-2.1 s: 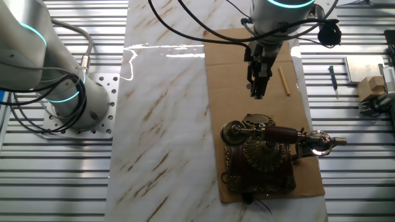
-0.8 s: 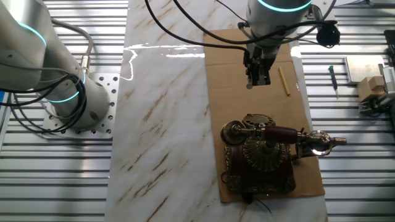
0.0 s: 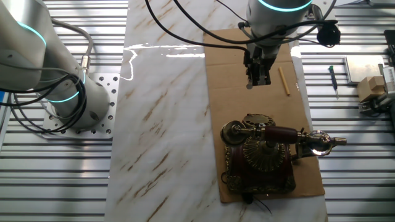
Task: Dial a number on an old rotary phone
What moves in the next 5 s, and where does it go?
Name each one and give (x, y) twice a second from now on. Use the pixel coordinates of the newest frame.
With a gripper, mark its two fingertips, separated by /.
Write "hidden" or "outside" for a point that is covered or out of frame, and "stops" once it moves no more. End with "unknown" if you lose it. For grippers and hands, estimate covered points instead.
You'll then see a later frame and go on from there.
gripper: (251, 80)/(251, 80) (251, 80)/(251, 80) (251, 80)/(251, 80) (251, 80)/(251, 80) (251, 80)/(251, 80) (251, 80)/(251, 80) (251, 80)/(251, 80) (252, 80)/(252, 80) (252, 80)/(252, 80) (265, 79)/(265, 79) (297, 79)/(297, 79)

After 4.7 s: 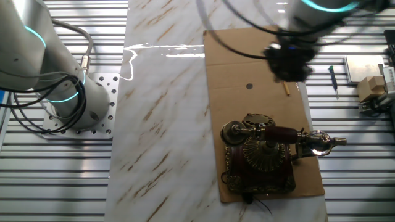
gripper: (281, 80)/(281, 80) (302, 74)/(302, 74) (294, 68)/(294, 68) (295, 68)/(295, 68) (295, 68)/(295, 68) (291, 67)/(297, 68) (291, 68)/(297, 69) (292, 74)/(298, 74) (289, 74)/(295, 74) stops

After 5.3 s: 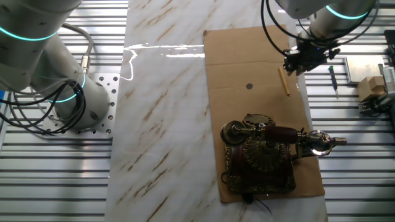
gripper: (289, 75)/(295, 75) (288, 78)/(294, 78) (287, 80)/(292, 80) (286, 80)/(292, 80) (286, 81)/(292, 80) (286, 81)/(292, 81) (282, 77)/(288, 77) (278, 80)/(284, 80) stops

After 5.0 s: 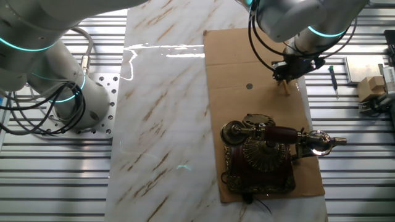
wooden stick: (285, 81) (283, 83) (282, 81) (281, 80) (281, 80) (281, 80) (279, 79) (270, 80) (257, 83) (253, 86) (252, 91)
gripper: (280, 83)/(285, 82) (281, 82)/(285, 82) (282, 80)/(284, 80) (280, 78)/(282, 78) (280, 78)/(282, 79) (279, 78)/(282, 79) (279, 78)/(281, 79) (265, 79)/(267, 79) (254, 81)/(256, 81) stops

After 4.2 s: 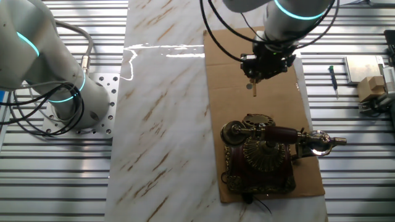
wooden stick: (254, 83) (253, 88) (251, 93) (250, 97) (250, 101) (250, 103) (252, 103) (254, 104) (259, 109) (262, 113) (262, 113)
gripper: (254, 81)/(256, 81) (254, 81)/(256, 81) (251, 87)/(253, 87) (249, 95)/(251, 95) (248, 98)/(251, 98) (248, 97)/(250, 97) (248, 97)/(251, 97) (254, 99)/(256, 99) (260, 104)/(262, 104) (262, 109)/(264, 109) (261, 109)/(264, 109)

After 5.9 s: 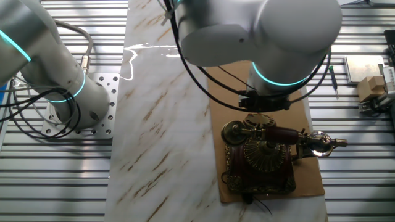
wooden stick: (259, 112) (255, 112) (254, 112) (253, 112) (252, 112) (251, 113) (252, 113) (254, 113) (256, 113) stops

